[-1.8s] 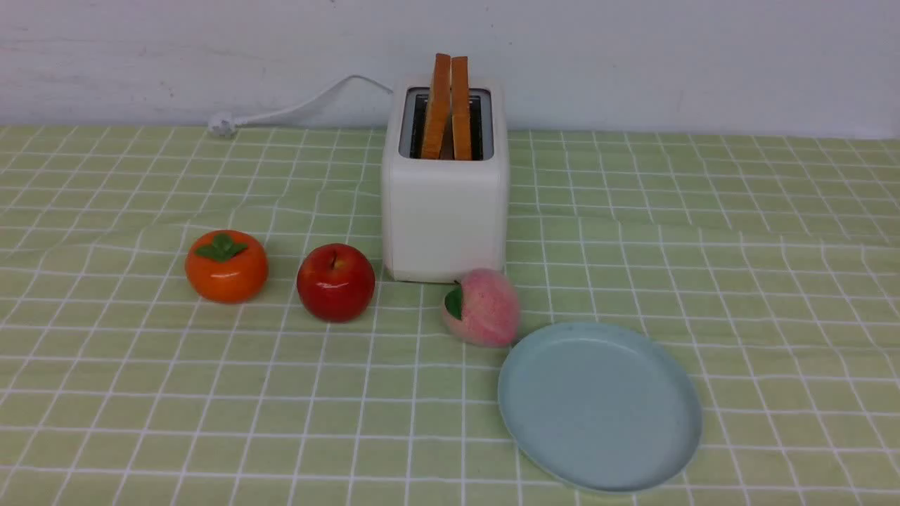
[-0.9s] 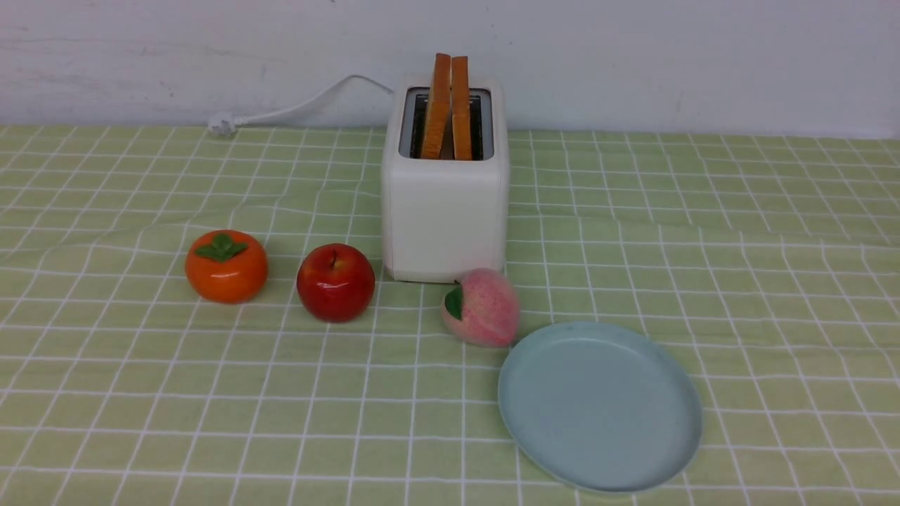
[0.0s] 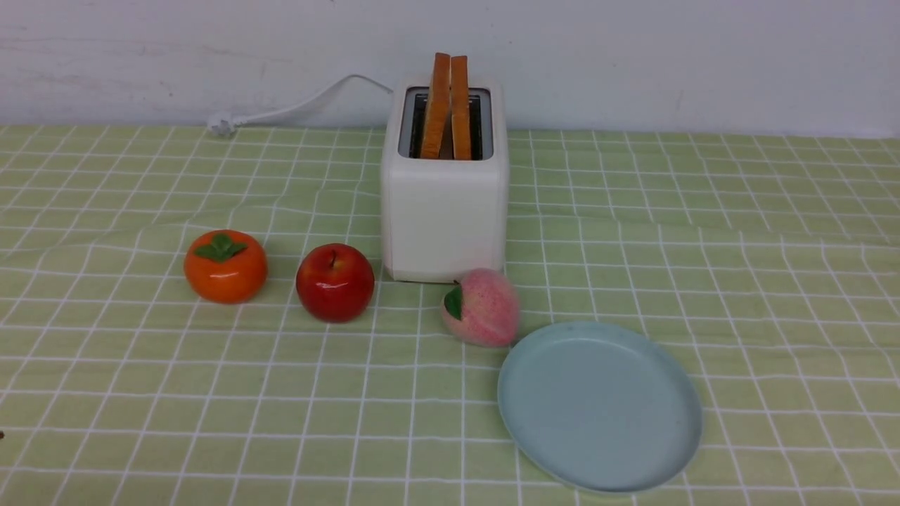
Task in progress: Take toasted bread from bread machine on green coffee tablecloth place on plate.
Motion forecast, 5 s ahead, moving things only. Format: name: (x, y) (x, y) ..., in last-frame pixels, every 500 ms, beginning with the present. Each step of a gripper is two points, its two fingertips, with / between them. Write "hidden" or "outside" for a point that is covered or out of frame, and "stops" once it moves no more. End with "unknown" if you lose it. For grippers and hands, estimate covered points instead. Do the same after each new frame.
toasted bread slice: (437, 118) (437, 118) (437, 118) (437, 118) (437, 118) (437, 118) (433, 116) (433, 116) (414, 35) (579, 50) (628, 184)
robot's left gripper: outside (119, 348)/(119, 348) (195, 196)/(195, 196) (347, 164)/(347, 164) (415, 142)/(444, 151) (415, 129)/(451, 139) (420, 105)/(450, 115) (426, 108)/(442, 113) (414, 9)/(426, 12) outside (666, 321)/(679, 323)
robot's right gripper: outside outside outside (859, 381)/(862, 380) (835, 335)/(838, 333) (827, 347)/(830, 344) (826, 348)/(830, 344) (824, 350)/(829, 346) (834, 334)/(836, 333) (843, 333)/(845, 332) outside

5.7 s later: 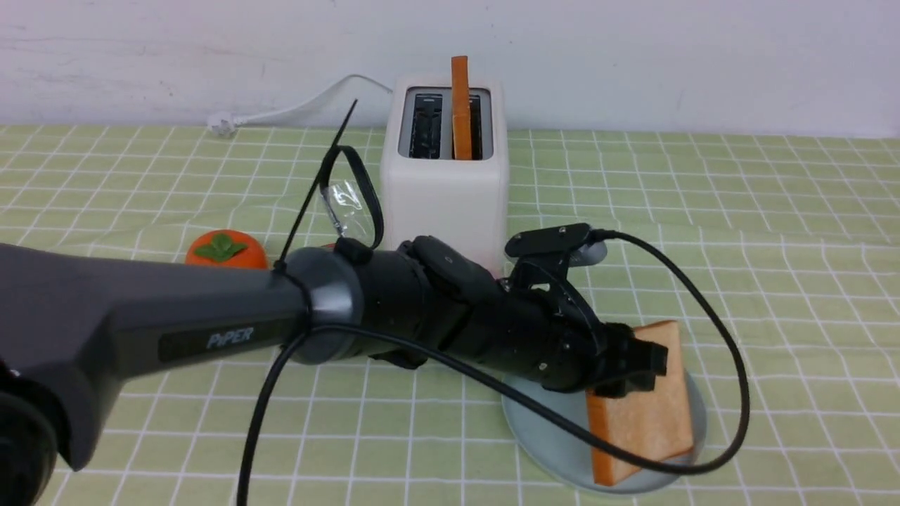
toasted bread slice: (640, 402) (599, 409) stops
toasted bread slice: (461, 119) (461, 119) (461, 119) (461, 119) (461, 119) (460, 119) (506, 68) (553, 17) (633, 358) (592, 372) (593, 393)
robot's left gripper: (621, 374)/(655, 376) (560, 255)/(630, 261) (533, 156)/(533, 156) (196, 317)/(196, 317) (135, 366)/(135, 366) (136, 367)/(136, 367) (136, 367)/(136, 367) (158, 408)/(158, 408) outside stops
robot's right gripper: outside outside outside (650, 270)/(652, 270) (439, 91)/(485, 84) (442, 124)/(470, 118) (457, 75)/(468, 73) outside (648, 305)/(660, 304) (620, 324)/(628, 327) (662, 331)/(703, 340)

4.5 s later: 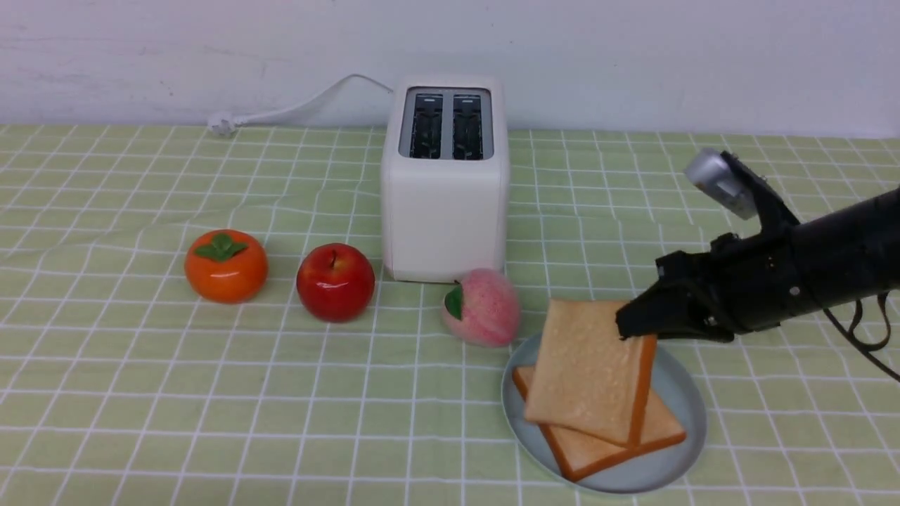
toasted bread slice: (592, 372) (593, 393) (599, 405) stops
robot's left gripper: outside outside outside outside outside outside outside outside outside outside (118, 461)/(118, 461)
robot's right gripper: (620, 324)/(628, 327) (662, 331)/(703, 340) outside outside outside outside outside outside stops

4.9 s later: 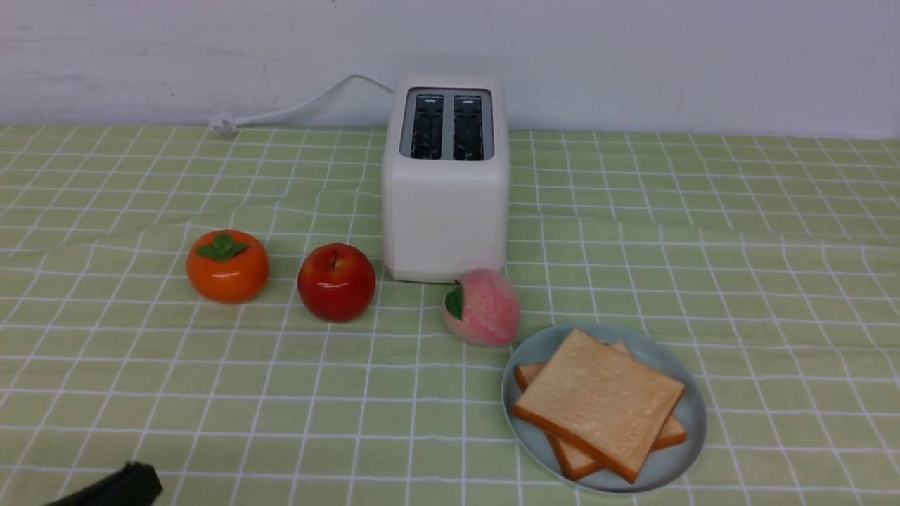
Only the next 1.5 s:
robot's left gripper: (151, 487)/(151, 487) (22, 478)/(22, 478) outside outside

